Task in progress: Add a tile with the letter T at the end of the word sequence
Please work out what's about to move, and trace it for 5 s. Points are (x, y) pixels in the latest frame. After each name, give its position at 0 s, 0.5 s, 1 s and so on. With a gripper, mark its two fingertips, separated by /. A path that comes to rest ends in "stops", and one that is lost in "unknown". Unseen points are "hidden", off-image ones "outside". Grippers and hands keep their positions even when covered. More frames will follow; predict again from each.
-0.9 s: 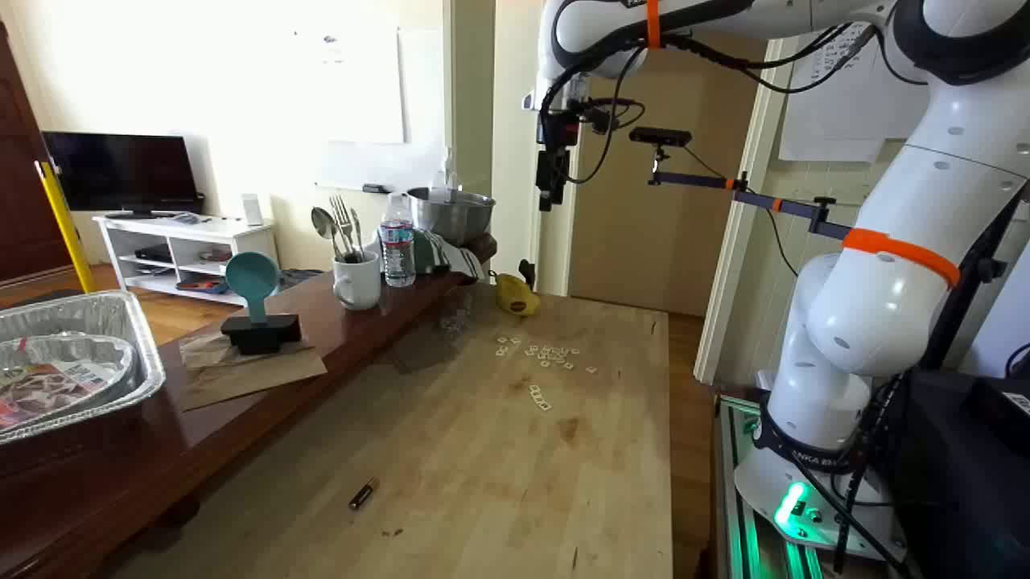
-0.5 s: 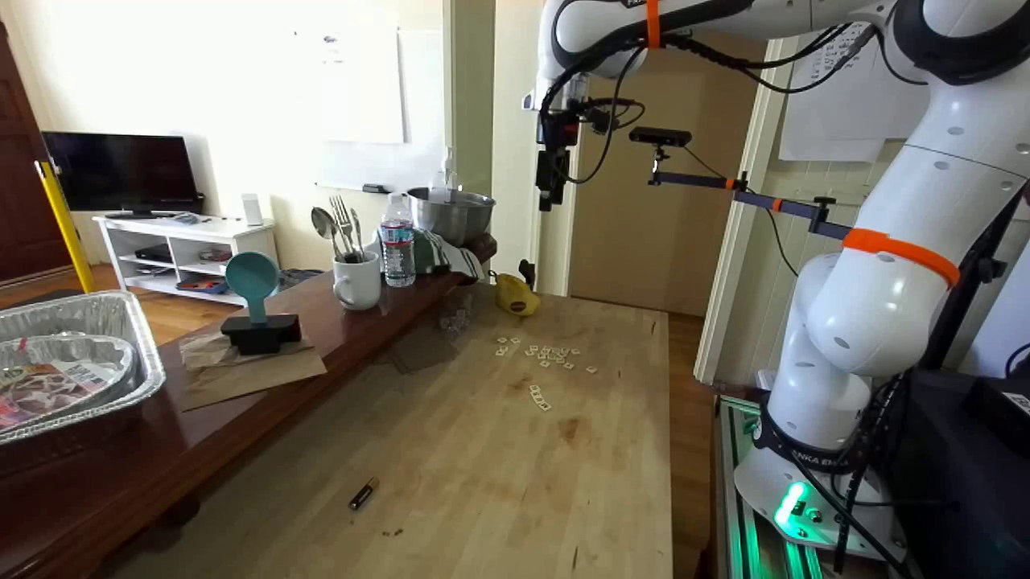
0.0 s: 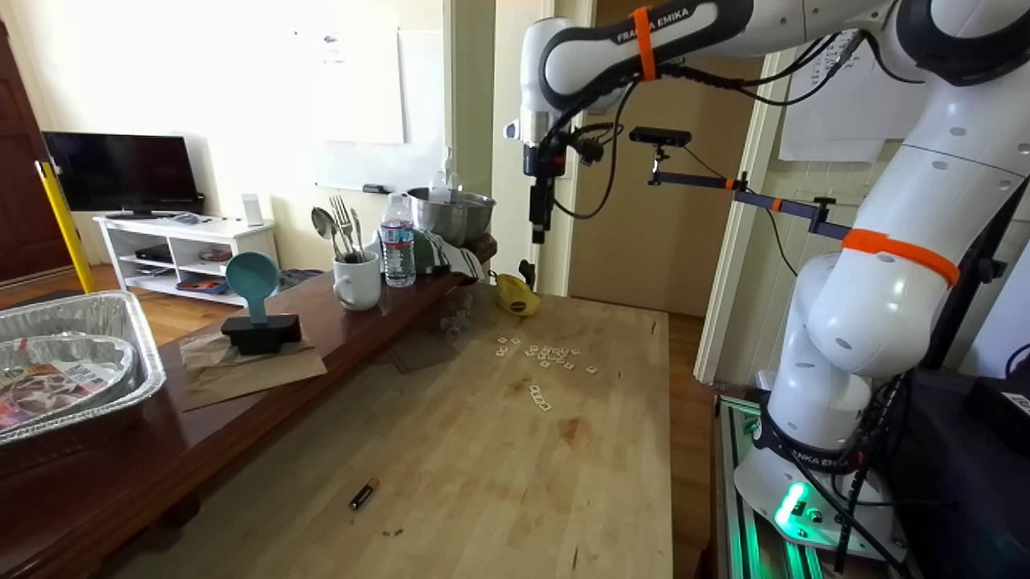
gripper: (545, 231)/(540, 244) (524, 266)/(526, 286) (529, 282)/(536, 303) (530, 285)/(536, 307) (533, 317)/(537, 330) (536, 339)/(537, 341) (543, 347)/(543, 348) (546, 355)/(546, 355) (549, 362)/(549, 362) stops

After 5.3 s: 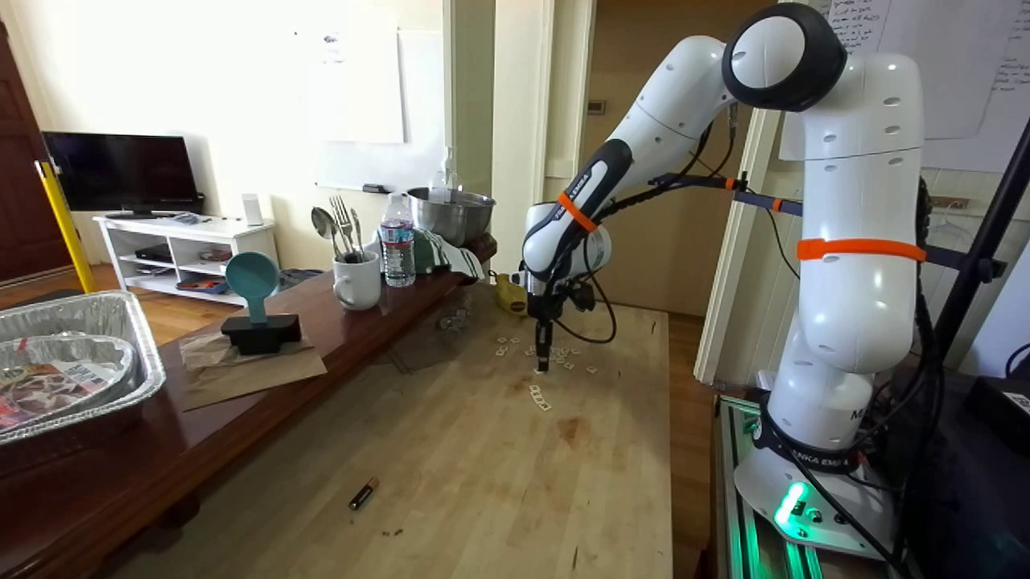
gripper: (544, 369)/(544, 370) (543, 376)/(543, 376) (543, 378)/(543, 378) (540, 379)/(540, 379) (540, 381)/(540, 381) (540, 382)/(539, 382) (538, 382)/(538, 383) (529, 373)/(529, 373) (523, 367)/(524, 369) (528, 365)/(539, 374) (532, 361)/(555, 374)

